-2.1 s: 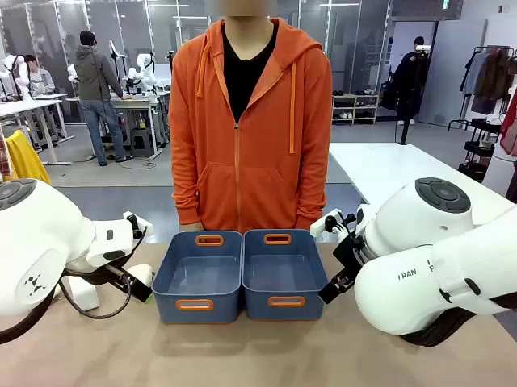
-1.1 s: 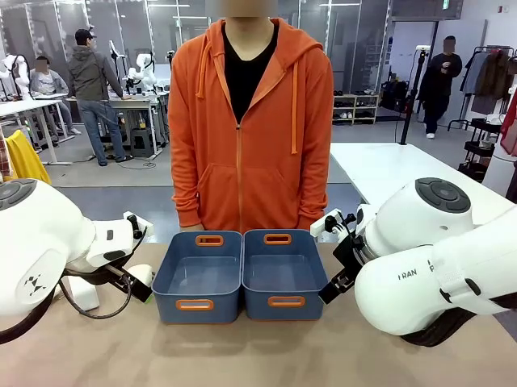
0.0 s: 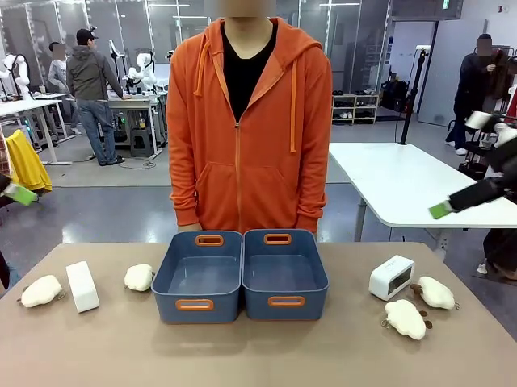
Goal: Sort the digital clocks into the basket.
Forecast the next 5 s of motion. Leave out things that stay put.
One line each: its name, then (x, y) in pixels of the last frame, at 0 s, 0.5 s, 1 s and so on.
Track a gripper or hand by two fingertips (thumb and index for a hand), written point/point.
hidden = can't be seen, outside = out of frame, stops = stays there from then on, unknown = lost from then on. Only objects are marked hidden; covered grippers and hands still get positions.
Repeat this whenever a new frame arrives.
white plush sheep keychain: (139, 277) (139, 277) (144, 270) (150, 261) (156, 252) (217, 225) (272, 251) (280, 273) (279, 270) stops
hand on the left: (200, 240)/(192, 248) (191, 241)/(184, 249) (184, 242)/(176, 252) (176, 243)/(169, 254) (168, 243)/(161, 257) (222, 214)/(215, 229) (279, 241)/(269, 258) (266, 259)/(258, 274) (230, 243)/(224, 254) (207, 240)/(202, 249) (196, 244)/(191, 253)
hand on the right: (300, 244)/(305, 253) (297, 244)/(303, 252) (297, 243)/(303, 252) (297, 242)/(303, 251) (298, 241)/(304, 250) (310, 243)/(315, 253) (324, 241)/(330, 249) (322, 236)/(327, 244) (307, 231)/(313, 238) stops
robot's left gripper: (30, 203)/(22, 196) outside stops
robot's right gripper: (451, 210)/(431, 214) (484, 222)/(468, 220) (485, 225)/(469, 222) (487, 226)/(470, 222) (487, 226)/(470, 222) (486, 226)/(470, 222) (486, 226)/(468, 223) (447, 226)/(431, 230) (397, 234)/(379, 244) (400, 233)/(384, 247) (385, 246)/(398, 269)

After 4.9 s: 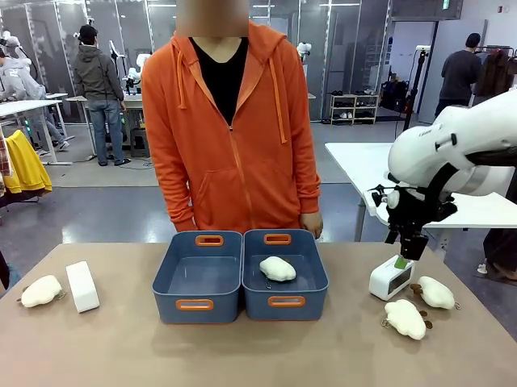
white digital clock: (392, 277) (392, 277) (392, 277) (392, 277) (392, 277) (393, 265) (362, 243) (287, 234) (223, 233) (208, 264) (204, 277)
white plush sheep keychain: (435, 293) (435, 293) (435, 293) (435, 293) (435, 293) (435, 293) (435, 293) (435, 293) (434, 293) (427, 291) (397, 277)
hand on the left: (196, 244)/(191, 253) (208, 242)/(203, 251) (231, 238)/(225, 247) (236, 237)/(229, 246) (229, 237)/(221, 246) (213, 237)/(206, 246) (210, 239)/(203, 248) outside outside outside outside
hand on the right: (304, 229)/(311, 239) (309, 236)/(315, 244) (319, 242)/(324, 250) (326, 242)/(332, 251) (319, 241)/(325, 250) (306, 240)/(311, 249) (315, 238)/(321, 248) (343, 235)/(352, 248) (374, 243)/(388, 258) (403, 284)/(431, 295) (384, 268)/(399, 280)
robot's right gripper: (388, 245)/(396, 267) (368, 251)/(394, 274) (377, 265)/(406, 285) (380, 272)/(403, 289) (384, 279)/(397, 289) (385, 272)/(399, 284) (374, 232)/(386, 245) (302, 214)/(311, 229) (214, 229)/(217, 246) (203, 259)/(204, 276) (202, 252)/(202, 281)

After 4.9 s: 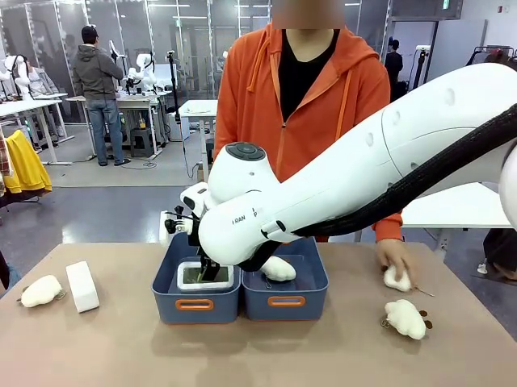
white plush sheep keychain: (397, 277) hidden (274, 268) (275, 268) (278, 289) (279, 294) stops
white plush sheep keychain: (41, 291) (41, 291) (41, 291) (41, 291) (41, 291) (41, 291) (41, 291) (41, 291) (41, 291) (41, 291) (89, 271)
hand on the left: outside outside outside outside (200, 241)/(193, 251) (199, 242)/(193, 252) (202, 242)/(195, 251) (199, 233)/(190, 240) (132, 226)/(118, 235) (68, 265)/(50, 280) (95, 262)/(76, 281)
hand on the right: (384, 268)/(399, 280) outside (270, 275)/(285, 285) (281, 256)/(290, 263) (300, 232)/(306, 239) (309, 227)/(313, 233) (314, 231)/(317, 236) (313, 243)/(317, 250) (314, 246)/(319, 255) (297, 241)/(302, 250) (293, 238)/(298, 248)
robot's left gripper: outside outside outside outside outside outside outside outside outside outside (6, 225)/outside
robot's right gripper: (202, 253)/(202, 282) (204, 251)/(203, 281) (202, 252)/(202, 282) (202, 252)/(202, 281) (222, 228)/(215, 255) (316, 231)/(300, 242) (415, 240)/(398, 238) (425, 218)/(402, 223) (432, 220)/(411, 225) stops

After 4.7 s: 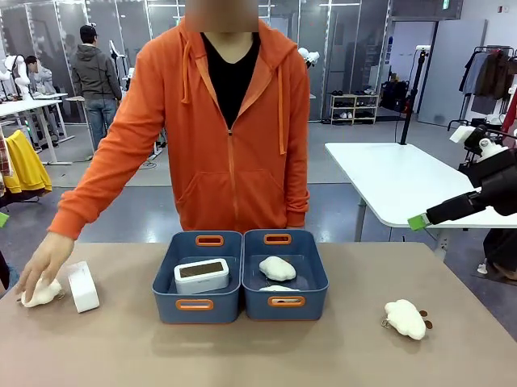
white digital clock: (82, 286) (82, 286) (82, 286) (82, 286) (82, 286) (82, 286) (82, 286) (80, 287) (74, 271) (99, 255) (136, 256)
white plush sheep keychain: (41, 291) (121, 257) (200, 223) (286, 270) stops
white plush sheep keychain: (406, 319) (406, 319) (406, 319) (406, 319) (406, 319) (406, 319) (406, 319) (406, 319) (406, 319) (403, 319) (387, 301)
hand on the left: (46, 285)/(27, 302) (127, 247)/(109, 268) (208, 209)/(191, 234) (293, 258)/(285, 269) (277, 232)/(271, 241) (219, 236)/(214, 246) (218, 239)/(212, 249) (222, 239)/(215, 249) (230, 231)/(224, 238) (233, 225)/(229, 231) (229, 226)/(225, 233)
hand on the right: (288, 239)/(292, 248) (297, 238)/(302, 247) (306, 238)/(311, 246) (322, 239)/(328, 245) (320, 239)/(325, 246) (314, 235)/(319, 242) (315, 236)/(320, 243) (317, 234)/(319, 241) (359, 263)/(379, 275) (380, 297)/(404, 316) (366, 289)/(381, 309)
robot's left gripper: (3, 225)/outside outside outside (13, 215)/outside (64, 254)/(18, 259) (90, 257)/(50, 271) (99, 269)/(61, 284) (83, 296)/(80, 297) (87, 289)/(76, 293) (108, 245)/(89, 247) (178, 272)/(160, 274)

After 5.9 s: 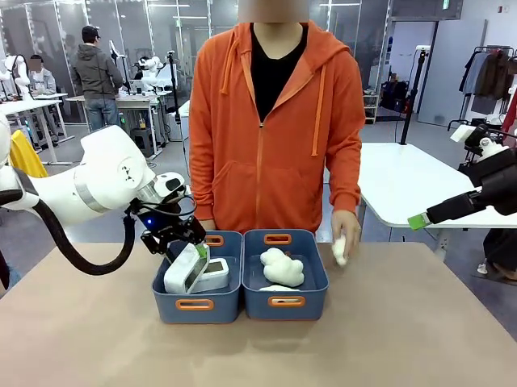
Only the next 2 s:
white digital clock: (187, 269) (191, 279) (196, 289) stops
white plush sheep keychain: (342, 248) (314, 257) (286, 267) stops
hand on the left: (215, 235)/(208, 244) (209, 237)/(202, 246) (203, 239)/(196, 248) (194, 244)/(187, 253) (187, 248)/(180, 257)
hand on the right: (335, 241)/(346, 258) (300, 228)/(311, 245) (265, 215)/(277, 231) (285, 221)/(294, 231) (301, 225)/(307, 231)
robot's left gripper: (204, 255)/(177, 261) (179, 235)/(151, 242) (75, 221)/(67, 224) outside outside

